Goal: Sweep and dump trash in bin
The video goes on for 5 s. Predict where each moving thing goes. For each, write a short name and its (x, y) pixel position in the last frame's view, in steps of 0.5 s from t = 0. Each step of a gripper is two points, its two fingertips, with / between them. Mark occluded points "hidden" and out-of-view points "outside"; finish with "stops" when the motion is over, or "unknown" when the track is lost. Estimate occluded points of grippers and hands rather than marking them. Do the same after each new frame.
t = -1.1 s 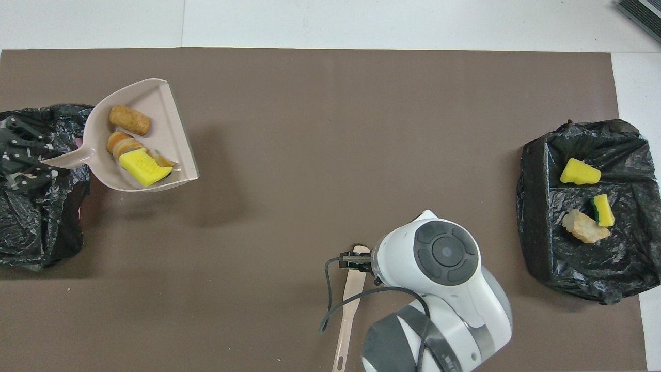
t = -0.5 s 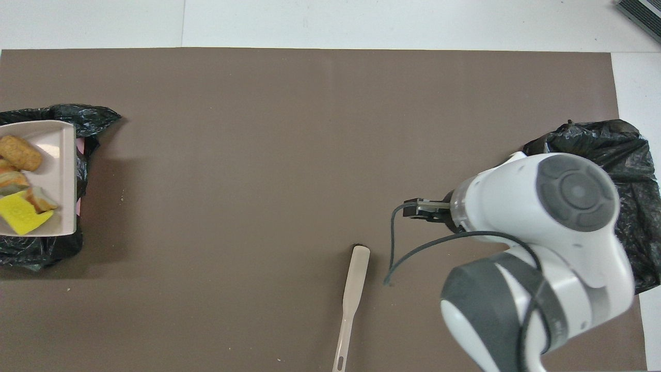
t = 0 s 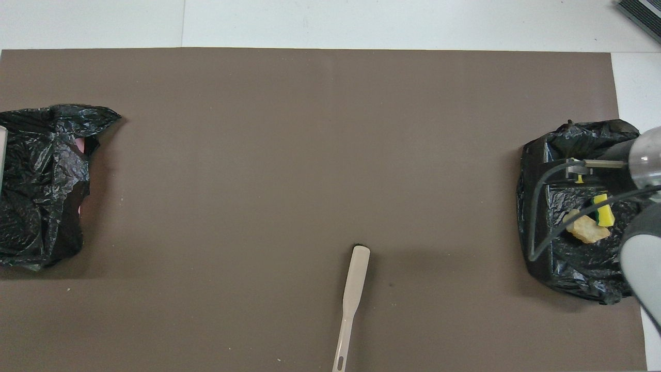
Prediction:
beige dustpan: (2, 155) hidden hidden (10, 149) (56, 129) (137, 124) (237, 133) (311, 149) (326, 156) (333, 159) (333, 159)
brown nugget: hidden (25, 144) (36, 139) (41, 136) hidden hidden (41, 136) (41, 136) (41, 136) (41, 136) hidden
robot's left gripper: outside outside outside outside outside (99, 175)/(84, 169) (231, 181)/(216, 179) (316, 198)/(302, 197) (335, 193)/(306, 194) (271, 170)/(230, 170) (174, 163)/(129, 157)
robot's right gripper: (593, 183)/(539, 178) (653, 186)/(592, 181) stops

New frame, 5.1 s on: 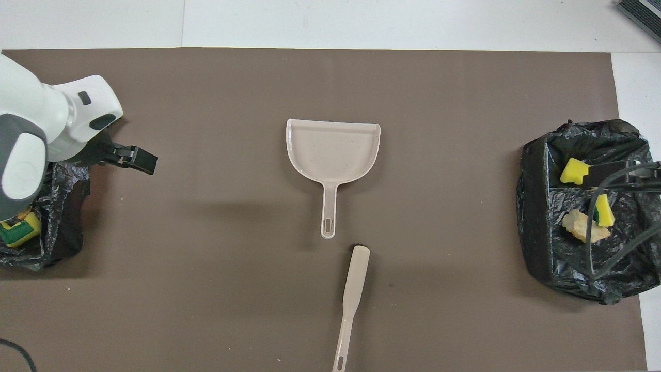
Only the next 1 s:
robot's left gripper: (151, 167)/(106, 160) (101, 193)/(49, 185) (95, 193)/(42, 185)

